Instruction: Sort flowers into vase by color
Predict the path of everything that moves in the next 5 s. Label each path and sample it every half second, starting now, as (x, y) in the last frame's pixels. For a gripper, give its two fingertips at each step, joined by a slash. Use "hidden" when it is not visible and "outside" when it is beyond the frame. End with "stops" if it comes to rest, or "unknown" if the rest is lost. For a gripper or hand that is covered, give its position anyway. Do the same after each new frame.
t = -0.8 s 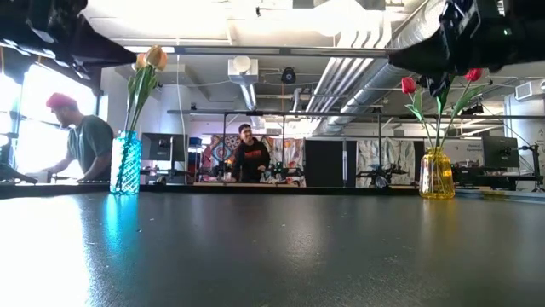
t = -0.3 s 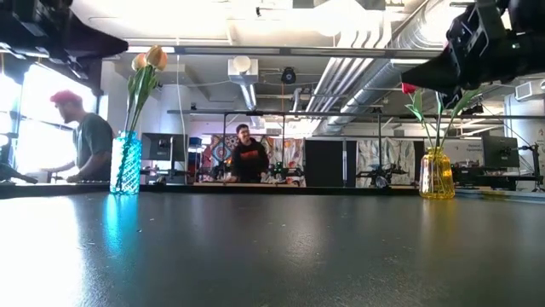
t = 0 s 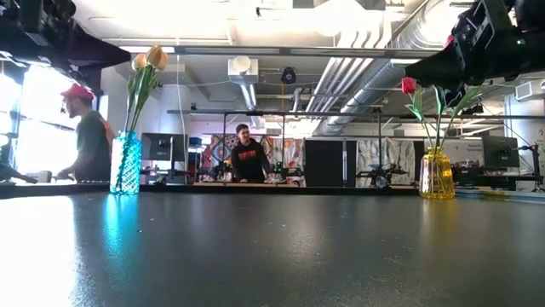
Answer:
left gripper: (130, 56)/(129, 57) (132, 67)/(130, 68) (134, 67)/(132, 68) (135, 65)/(133, 66) stops
right gripper: (404, 70)/(406, 71) (414, 69)/(416, 70) (417, 80)/(419, 81) (419, 83)/(420, 84) stops

